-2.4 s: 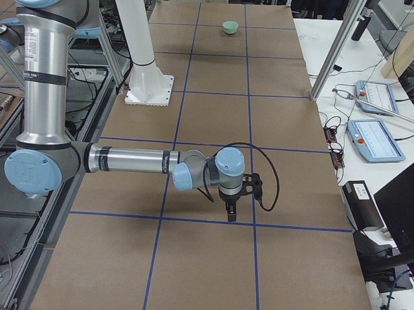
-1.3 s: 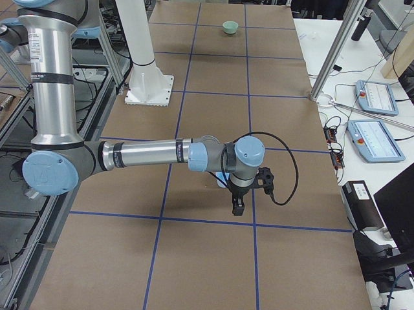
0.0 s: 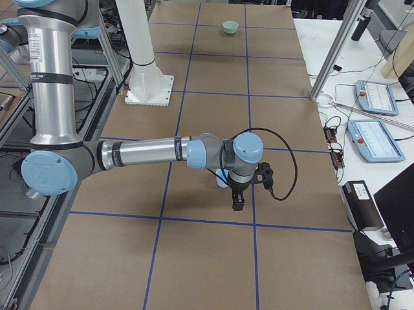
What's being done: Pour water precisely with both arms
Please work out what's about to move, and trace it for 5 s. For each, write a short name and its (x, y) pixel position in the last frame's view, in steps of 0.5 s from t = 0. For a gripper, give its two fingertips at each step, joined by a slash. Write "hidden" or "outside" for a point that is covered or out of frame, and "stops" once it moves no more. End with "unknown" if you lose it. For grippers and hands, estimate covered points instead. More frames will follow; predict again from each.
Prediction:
pale green bowl: (230, 27) (230, 27) (230, 27) (230, 27) (230, 27) (232, 28) (236, 33) (235, 57) (235, 77) (236, 85) (237, 89)
robot's left gripper: outside outside/(226, 4) (231, 5)/(230, 10) (233, 14)/(232, 19) (233, 20)/(232, 25) (233, 24)/(232, 26) (238, 27)/(238, 27) (234, 50)/(235, 50) (236, 75)/(236, 75) (237, 81)/(237, 81) (237, 83)/(237, 83)

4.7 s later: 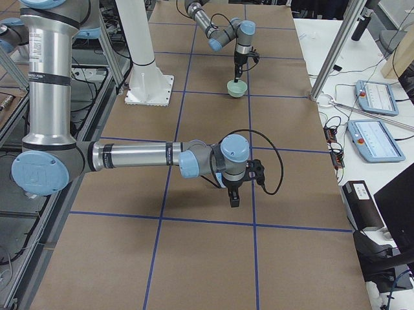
light blue cup: (224, 177) (224, 177) (224, 177) (224, 177) (224, 177) (224, 177) (224, 177) (224, 177) (224, 177) (225, 176) (233, 162)
robot's left gripper: (237, 83)/(237, 83) (237, 83)/(237, 84) (238, 74)/(239, 79) (237, 63)/(238, 68) (238, 61)/(239, 66) stops
robot's right gripper: (229, 183)/(233, 203) (229, 183)/(233, 204) (229, 180)/(234, 200) (225, 175)/(231, 194) (214, 179)/(224, 196) (210, 174)/(222, 189) (213, 172)/(225, 186) (213, 174)/(224, 188) (217, 172)/(228, 186) (218, 171)/(229, 184) (223, 165)/(232, 176)

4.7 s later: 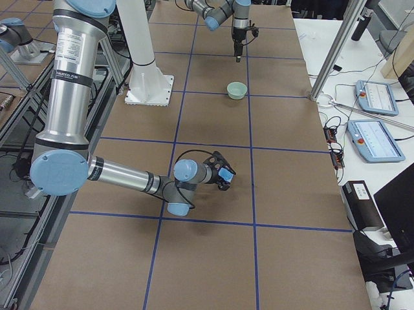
light blue cup: (225, 175) (241, 151) (250, 129) (244, 112) (239, 95) (237, 87) (238, 86) (237, 85) (236, 85) (238, 87) (240, 97)
robot's left gripper: (237, 58)/(239, 63) (238, 57)/(240, 62) (240, 53)/(243, 58) (245, 49)/(247, 55) (247, 40)/(249, 46) (248, 34)/(249, 39) (247, 34)/(249, 39) (245, 34)/(247, 39) stops
robot's right gripper: (219, 171)/(229, 183) (232, 155)/(240, 164) (247, 122)/(254, 130) (236, 98)/(243, 103) (231, 90)/(238, 91) (235, 89)/(243, 87) (233, 90)/(242, 86) (231, 90)/(240, 84) (233, 90)/(242, 83) (233, 87)/(241, 80) (232, 87)/(240, 83)

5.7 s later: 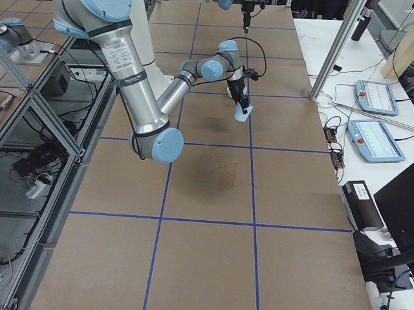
light blue cup: (243, 112) (243, 131) (244, 150) (244, 165) (241, 166) (238, 166) (235, 166) (235, 166) (235, 166) hidden hidden
robot's left gripper: (246, 30)/(247, 33) (245, 29)/(247, 33) (245, 29)/(247, 33) (245, 29)/(247, 32) (245, 29)/(247, 32) (245, 29)/(247, 32) (245, 30)/(246, 33) (242, 35)/(244, 39) (235, 53)/(237, 58) (234, 72)/(236, 80) (235, 81)/(237, 87)
robot's right gripper: (240, 114)/(245, 119) (239, 136)/(241, 145) (241, 155)/(241, 166) (243, 159)/(242, 171) (240, 161)/(238, 173) (238, 160)/(236, 175) (229, 157)/(227, 174) (222, 151)/(220, 168) (221, 167)/(222, 186) (227, 179)/(232, 200) (233, 177)/(239, 198)

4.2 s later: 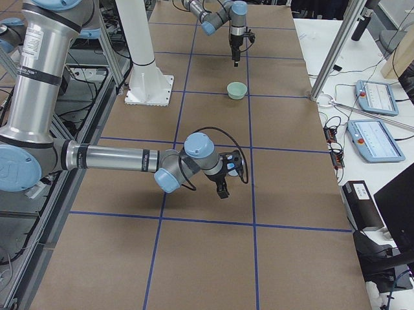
pale green bowl: (237, 90) (237, 90) (237, 90) (237, 76) (235, 53) (230, 40) (228, 38) stops
robot's left gripper: (235, 60)/(237, 67) (235, 77)/(236, 84) (236, 83)/(236, 87) (241, 76)/(241, 76) (236, 46)/(236, 46) (231, 34)/(231, 34) (231, 30)/(231, 31) (235, 21)/(234, 25) (242, 2)/(240, 6) outside/(235, 0) outside/(234, 1)
robot's right gripper: (224, 174)/(227, 194) (229, 179)/(235, 200) (234, 176)/(241, 197) (235, 175)/(242, 197) (237, 175)/(244, 197) (237, 175)/(245, 197) (238, 177)/(245, 198) (238, 177)/(245, 198) (236, 179)/(243, 200) (235, 180)/(239, 202) (235, 181)/(240, 203)

